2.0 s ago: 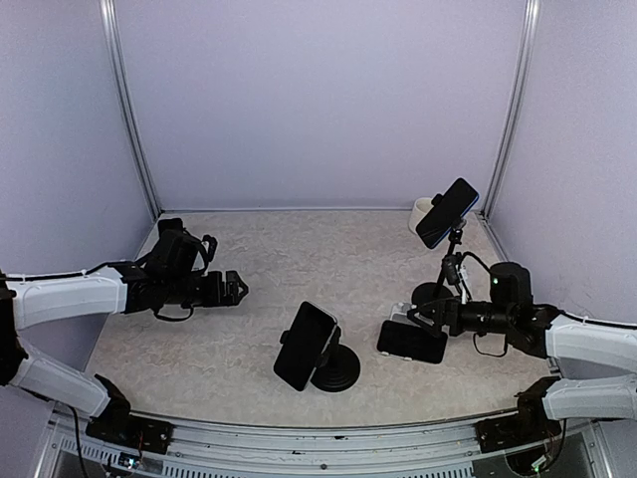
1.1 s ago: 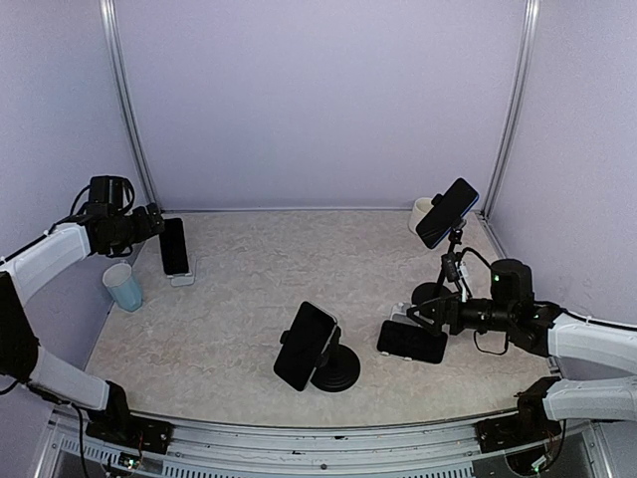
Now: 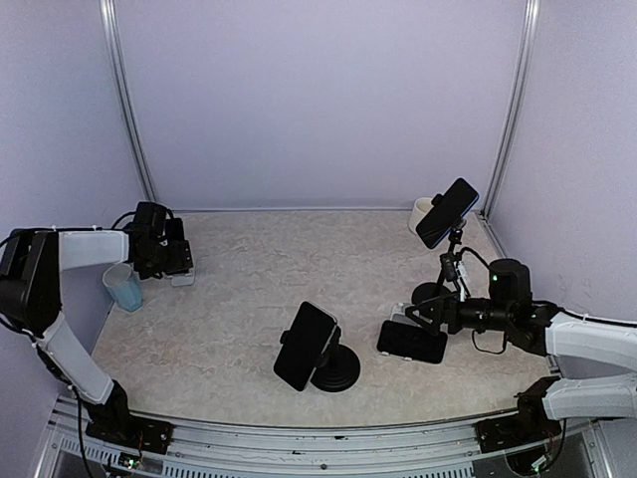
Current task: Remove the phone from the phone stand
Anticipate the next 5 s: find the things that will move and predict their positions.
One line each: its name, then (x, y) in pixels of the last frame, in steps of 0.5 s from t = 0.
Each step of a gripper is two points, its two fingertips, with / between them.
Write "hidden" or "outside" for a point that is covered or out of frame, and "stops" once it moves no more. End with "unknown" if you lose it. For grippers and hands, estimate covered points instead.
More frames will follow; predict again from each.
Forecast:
small black phone: (174, 246) (174, 246) (175, 242) (174, 244) (174, 245) (174, 245) (174, 245) (174, 245) (177, 243) (185, 237) (186, 242)
white folding phone stand: (180, 263) hidden hidden hidden hidden (181, 261) (181, 261) (181, 261) (183, 258) (190, 251) (191, 257)
robot's left gripper: (157, 268)/(189, 260) (163, 283)/(194, 277) (168, 286)/(197, 281) (169, 294)/(200, 291) (166, 281)/(197, 273) (166, 274)/(195, 265) (163, 270)/(192, 265) (164, 269)/(190, 266) (168, 265)/(193, 263) (176, 258)/(200, 257) (174, 268)/(205, 267)

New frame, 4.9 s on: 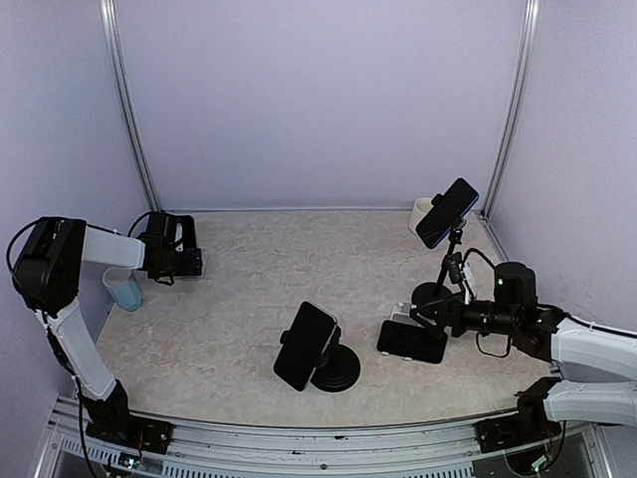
small black phone: (186, 242) (186, 242) (186, 242) (186, 242) (184, 237) (180, 231) (178, 264) (178, 302) (179, 306) stops
robot's left gripper: (175, 266)/(202, 265) (173, 258)/(204, 255) (169, 243)/(201, 238) (171, 244)/(198, 239) (171, 242)/(196, 238) (164, 227)/(190, 222) (163, 270)/(191, 266) (166, 302)/(194, 301) (168, 309)/(197, 309) (168, 296)/(203, 296) (203, 269)/(236, 278)
robot's right gripper: (411, 313)/(429, 305) (411, 313)/(429, 304) (411, 312)/(430, 304) (411, 312)/(430, 303) (411, 312)/(430, 303) (411, 312)/(430, 303) (411, 309)/(428, 300) (408, 312)/(425, 303) (409, 311)/(425, 302) (411, 312)/(426, 302) (406, 322)/(415, 313)

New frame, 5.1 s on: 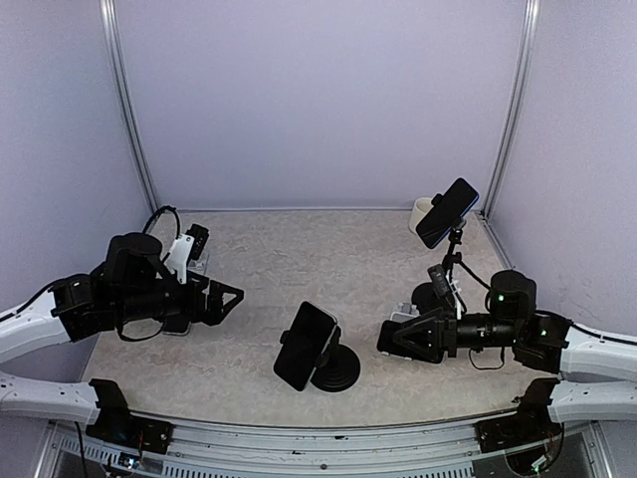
large black phone: (306, 346) (306, 346) (306, 346) (306, 346) (306, 346) (306, 346) (307, 337) (303, 310) (294, 278) stops
short black round-base phone stand: (325, 358) (325, 358) (325, 358) (325, 358) (325, 358) (325, 358) (325, 349) (321, 323) (308, 293) stops
robot's left gripper: (209, 282)/(242, 294) (240, 339)/(275, 363) (251, 355)/(287, 379) (221, 332)/(253, 346) (217, 328)/(253, 339) (217, 320)/(253, 330) (219, 319)/(255, 328) (215, 312)/(251, 319) (208, 304)/(243, 308) (222, 302)/(257, 309) (225, 301)/(260, 308)
robot's right gripper: (395, 337)/(403, 327) (349, 364)/(365, 355) (325, 365)/(343, 357) (346, 368)/(363, 358) (338, 372)/(353, 360) (327, 357)/(341, 344) (326, 346)/(331, 340) (323, 316)/(327, 311) (308, 285)/(311, 281) (304, 292)/(313, 276) (320, 297)/(331, 279)

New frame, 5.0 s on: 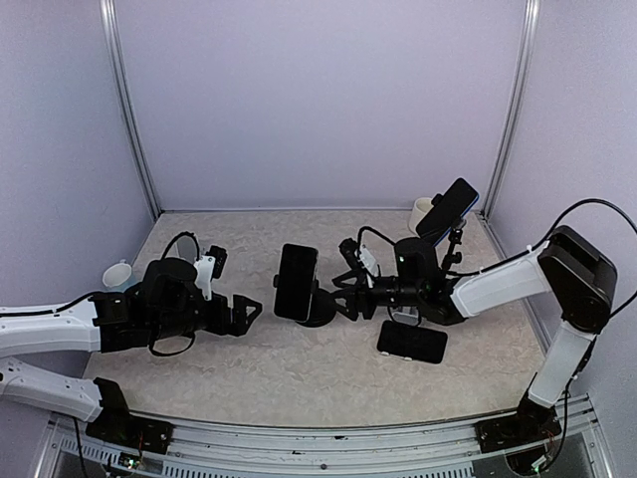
robot's left gripper: (225, 300)/(260, 307) (234, 304)/(268, 311) (241, 307)/(276, 316) (248, 304)/(283, 315) (249, 305)/(285, 316) (253, 304)/(288, 314) (259, 303)/(294, 313) (273, 301)/(309, 309) (279, 298)/(313, 307) (276, 298)/(306, 306) (274, 298)/(303, 305)
robot's right gripper: (323, 299)/(334, 283) (324, 285)/(334, 279) (311, 289)/(318, 289) (308, 287)/(312, 287) (306, 288)/(311, 288) stops

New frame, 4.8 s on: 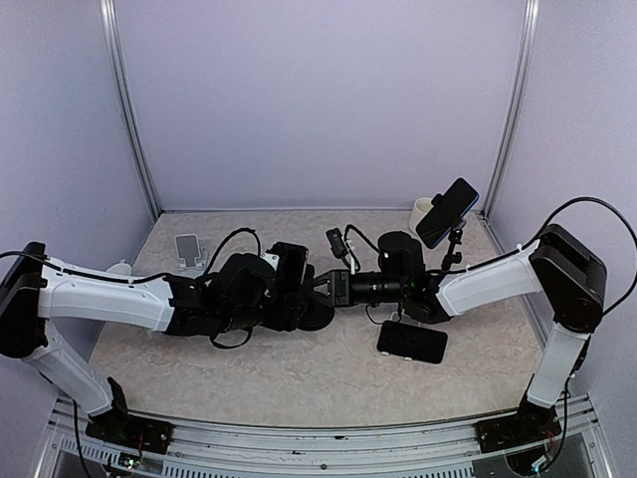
large black phone: (287, 281) (287, 282) (292, 284) (259, 261) (227, 262) (225, 306) (234, 324) (239, 324) stops
robot's left gripper: (273, 297)/(302, 304) (274, 298)/(302, 305) (279, 299)/(303, 308) (296, 294)/(318, 307) (208, 284)/(236, 280) (211, 328)/(240, 328) (218, 337)/(247, 338) (223, 336)/(252, 337) (222, 328)/(261, 329) (215, 283)/(253, 282) (241, 277)/(275, 307)

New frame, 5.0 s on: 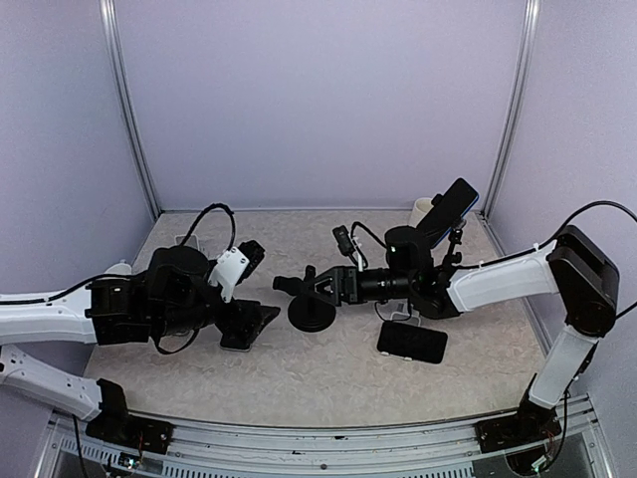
short black round-base phone stand: (309, 300) (309, 300) (309, 300) (309, 300) (308, 299) (304, 294) (273, 274) (252, 261) stops
robot's left gripper: (245, 278)/(278, 311) (277, 274)/(293, 321) (288, 257)/(297, 298) (296, 274)/(299, 304) (297, 277)/(298, 296) (293, 272)/(295, 290) (267, 251)/(271, 267) (245, 239)/(250, 253) (242, 235)/(248, 249) (240, 225)/(255, 255) (232, 205)/(259, 239)
robot's right gripper: (303, 288)/(318, 289) (329, 275)/(343, 274) (366, 266)/(374, 263) (367, 273)/(373, 270) (364, 277)/(369, 274) (364, 277)/(369, 274) (363, 278)/(368, 275) (360, 278)/(365, 275) (359, 275)/(364, 271) (355, 275)/(361, 270) (341, 280)/(349, 272)

